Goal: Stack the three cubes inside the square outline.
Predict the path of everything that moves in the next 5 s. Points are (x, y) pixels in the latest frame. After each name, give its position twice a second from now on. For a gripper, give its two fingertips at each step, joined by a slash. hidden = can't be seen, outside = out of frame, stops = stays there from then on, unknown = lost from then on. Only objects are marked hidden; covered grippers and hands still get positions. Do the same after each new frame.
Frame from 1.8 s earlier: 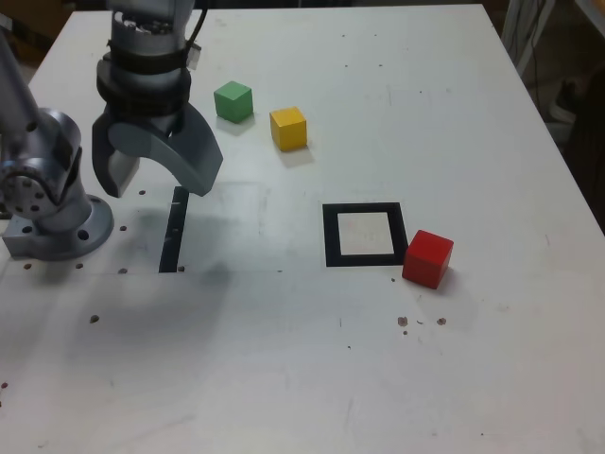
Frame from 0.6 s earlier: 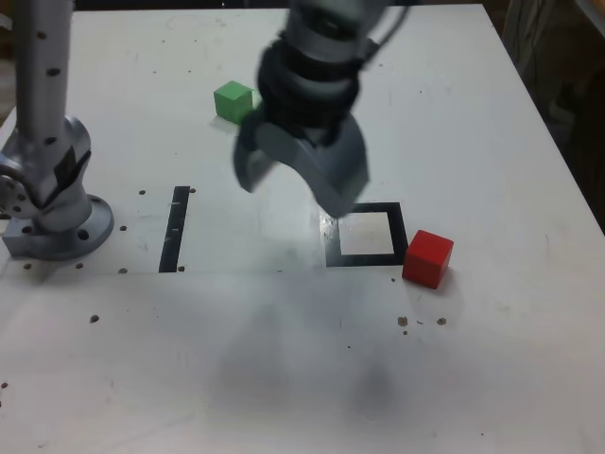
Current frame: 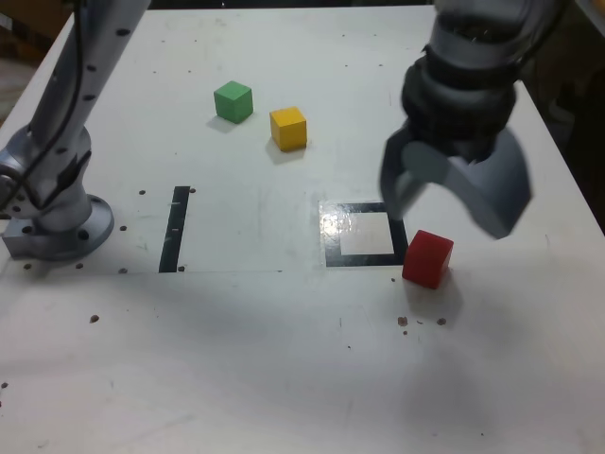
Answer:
red cube: (427, 259) (427, 259) (425, 259) (423, 259) (418, 256) (386, 216) (359, 208) (360, 217) (363, 224) stops
gripper: (498, 254)/(412, 208) (472, 285)/(395, 238) (464, 300)/(397, 257) (432, 285)/(403, 267) (423, 277)/(403, 266) (389, 223)/(367, 216) (366, 230)/(345, 226) (364, 238)/(342, 233) (414, 256)/(342, 239) (382, 147)/(298, 137) (321, 100)/(252, 101)

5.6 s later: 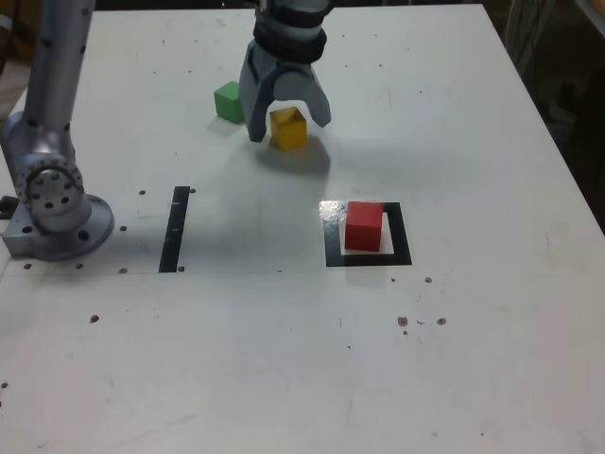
yellow cube: (288, 129) (292, 129) (305, 114) (344, 131) (359, 149) (359, 175) (364, 196) (367, 206) stops
gripper: (305, 137)/(260, 134) (296, 148)/(275, 147) (304, 141)/(291, 140) (351, 139)/(334, 136) (356, 173)/(339, 169) (353, 204)/(336, 199) (365, 221)/(345, 215) (421, 241)/(343, 217) (404, 206)/(322, 183) (296, 96)/(217, 82) (272, 77)/(207, 62)

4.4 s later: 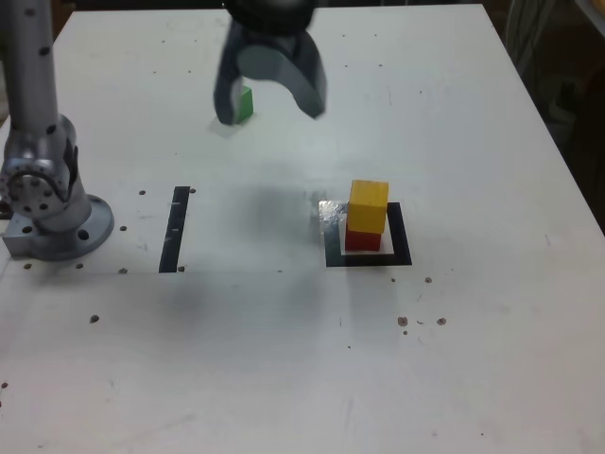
green cube: (233, 102) (233, 102) (233, 102) (233, 102) (239, 102) (241, 102) (243, 103) (269, 83) (301, 58) (328, 88) (355, 131)
gripper: (315, 129)/(236, 110) (286, 67)/(217, 54) (240, 90)/(176, 71) (267, 109)/(205, 88) (274, 120)/(224, 105) (259, 122)/(225, 112) (250, 118)/(231, 113) (252, 68)/(234, 65) (309, 64)/(288, 60) (352, 96)/(332, 92) (378, 153)/(357, 149)

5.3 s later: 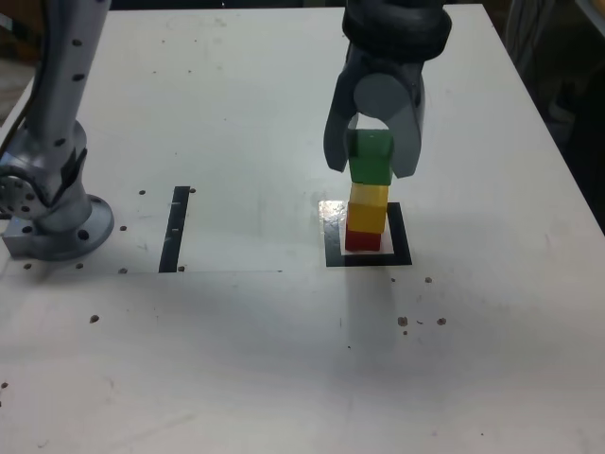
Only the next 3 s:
green cube: (371, 157) (372, 170) (384, 182) stops
gripper: (377, 169)/(356, 164) (396, 192)/(356, 180) (429, 200)/(357, 178) (436, 194)/(350, 167) (381, 135)/(287, 114) (256, 160)/(170, 128) (238, 188)/(155, 161)

